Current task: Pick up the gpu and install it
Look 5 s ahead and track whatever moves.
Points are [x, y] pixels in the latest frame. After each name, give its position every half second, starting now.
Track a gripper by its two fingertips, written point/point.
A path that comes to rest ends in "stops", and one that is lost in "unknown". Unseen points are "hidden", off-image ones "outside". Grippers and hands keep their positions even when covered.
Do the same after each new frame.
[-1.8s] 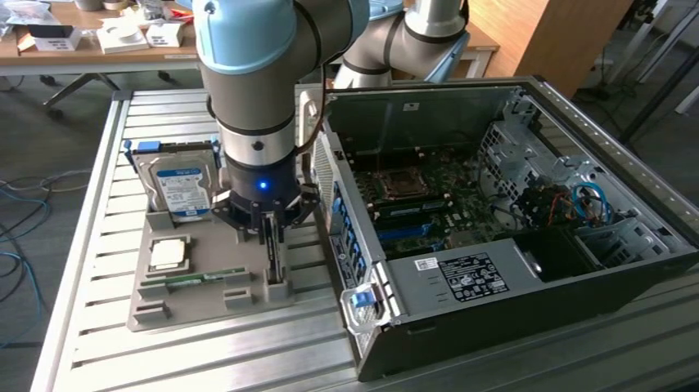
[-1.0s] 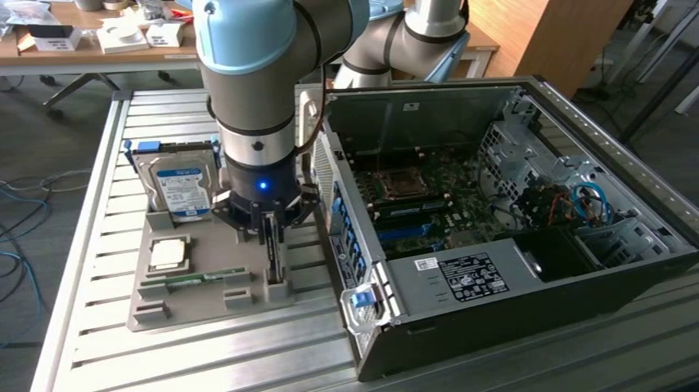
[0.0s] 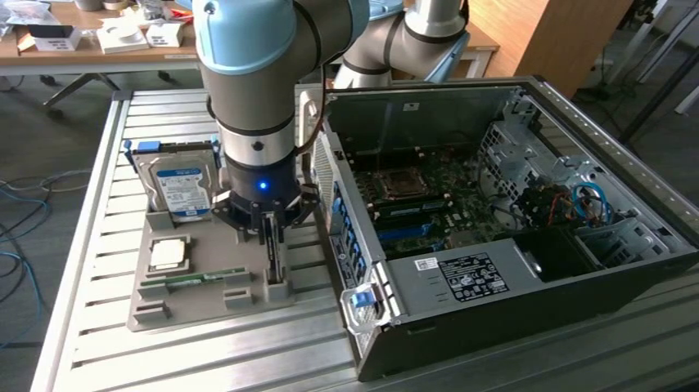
graphics card: [272, 243] [272, 243] [272, 243] [272, 243] [272, 243] [272, 243] [272, 240] [271, 235] [271, 230] [271, 226] [271, 222]
gripper: [282, 238]/[266, 240] [280, 238]/[268, 240] [280, 238]/[268, 240] [280, 238]/[268, 240] [280, 238]/[268, 240] [280, 238]/[268, 240] [280, 235]/[268, 237] [279, 230]/[267, 231] [279, 225]/[267, 227] [279, 221]/[266, 222] [279, 216]/[266, 218]

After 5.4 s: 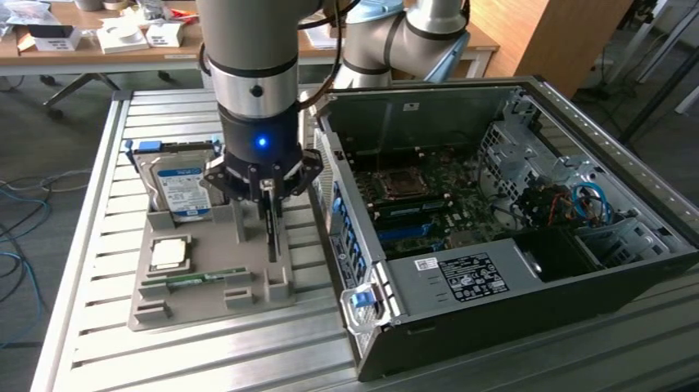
graphics card: [271, 219] [271, 213] [271, 207] [271, 201] [271, 194] [270, 185] [270, 175] [269, 165] [269, 154] [268, 143] [268, 133]
gripper: [279, 212]/[266, 214] [279, 207]/[266, 209] [279, 202]/[266, 203] [279, 195]/[266, 196] [279, 186]/[265, 187] [278, 177]/[264, 179] [277, 167]/[263, 168] [277, 155]/[261, 156] [275, 142]/[260, 143] [275, 131]/[259, 132] [274, 126]/[258, 127]

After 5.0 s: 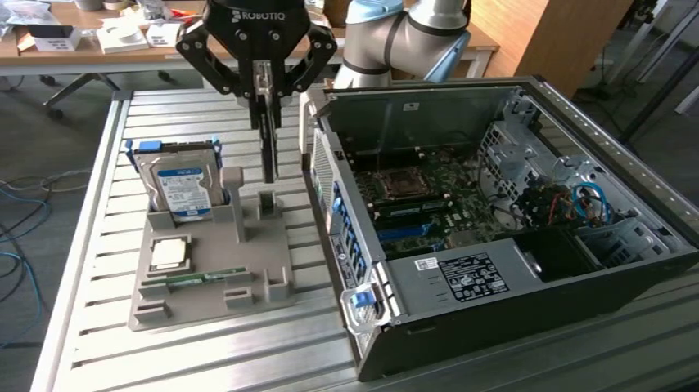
graphics card: [268, 133] [268, 133] [279, 132] [296, 130] [316, 127] [337, 125] [357, 123] [375, 122] [393, 119] [411, 118] [426, 116]
gripper: [274, 126]/[258, 127] [274, 126]/[258, 126] [282, 125]/[265, 126] [301, 123]/[285, 124] [320, 121]/[304, 121] [339, 118]/[325, 119] [359, 115]/[344, 116] [378, 113]/[363, 113] [396, 110]/[382, 111] [413, 108]/[400, 109] [430, 106]/[417, 107]

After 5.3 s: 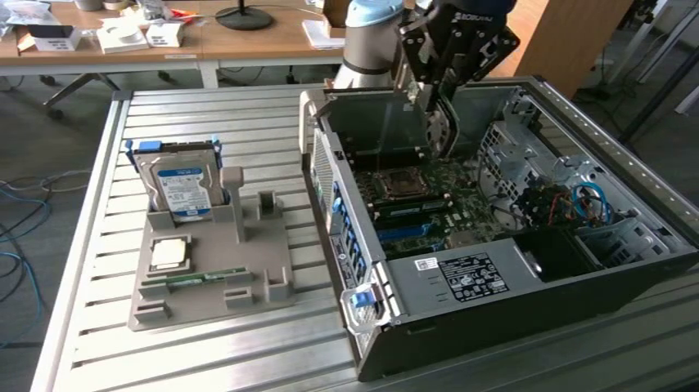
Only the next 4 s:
graphics card: [436, 115] [450, 113] [462, 112] [474, 110] [483, 109] [491, 108] stops
gripper: [439, 105]/[426, 106] [454, 104]/[441, 104] [466, 102]/[453, 103] [478, 101]/[466, 102] [488, 100]/[476, 101] [497, 99]/[485, 100] [500, 99]/[489, 100] stops

